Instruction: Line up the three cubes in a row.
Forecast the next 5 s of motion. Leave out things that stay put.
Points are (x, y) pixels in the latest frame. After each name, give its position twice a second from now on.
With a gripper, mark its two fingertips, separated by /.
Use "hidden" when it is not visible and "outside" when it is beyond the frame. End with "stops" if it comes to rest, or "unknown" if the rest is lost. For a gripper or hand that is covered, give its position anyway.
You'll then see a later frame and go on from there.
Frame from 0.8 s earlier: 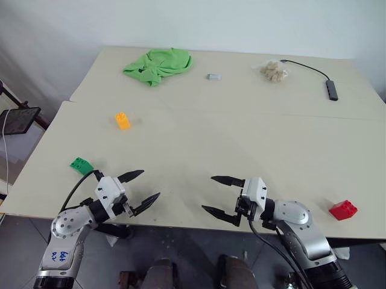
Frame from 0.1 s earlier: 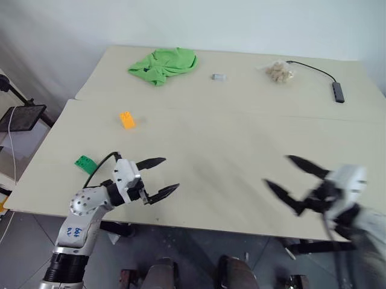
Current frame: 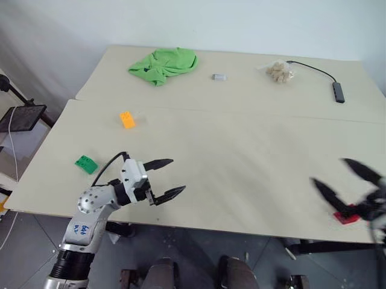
red toy brick: (347, 214) (343, 208) (343, 209) (344, 209) (298, 194) (220, 169) (206, 167) stops
green toy brick: (86, 164) (81, 169) (82, 169) (83, 168) (81, 168) (78, 169) (76, 171) (77, 170) (74, 172) (79, 174) (123, 168)
yellow toy brick: (127, 120) (122, 123) (123, 123) (123, 122) (122, 122) (119, 122) (116, 123) (117, 123) (114, 124) stops
left gripper: (174, 160)/(186, 186) (188, 164)/(196, 190) (188, 167)/(196, 194) (189, 169)/(197, 198) (183, 172)/(192, 199) (173, 174)/(185, 199) (158, 174)/(174, 198) (69, 197)/(97, 200) (40, 183)/(70, 184) (65, 170)/(85, 174) (119, 163)/(128, 171)
right gripper: (341, 158)/(311, 178) outside outside (354, 198)/(338, 217) (301, 184)/(291, 201) (213, 160)/(213, 173) (199, 155)/(199, 176) (220, 159)/(218, 186) (228, 162)/(224, 193) (226, 162)/(221, 193) (235, 163)/(228, 193)

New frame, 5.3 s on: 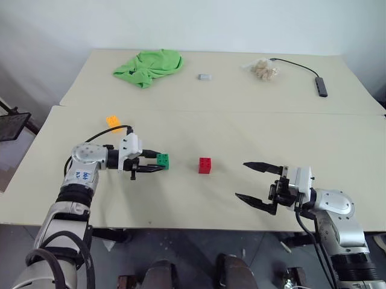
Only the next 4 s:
yellow toy brick: (114, 124) (114, 123) (113, 123) (115, 123) (115, 122) (121, 119) (118, 155) (127, 161) (130, 163)
left gripper: (162, 154)/(166, 167) (152, 158)/(158, 174) (56, 173)/(84, 178) (77, 152)/(102, 152) (107, 117)/(128, 117) (113, 119)/(126, 117) (112, 150)/(118, 160) (123, 152)/(127, 167) (127, 152)/(130, 170)
right gripper: (243, 164)/(235, 193) (241, 161)/(232, 190) (233, 143)/(222, 172) (229, 145)/(218, 175) (227, 149)/(217, 178) (226, 150)/(215, 178) (230, 154)/(220, 181) (235, 155)/(227, 184) (238, 157)/(231, 186)

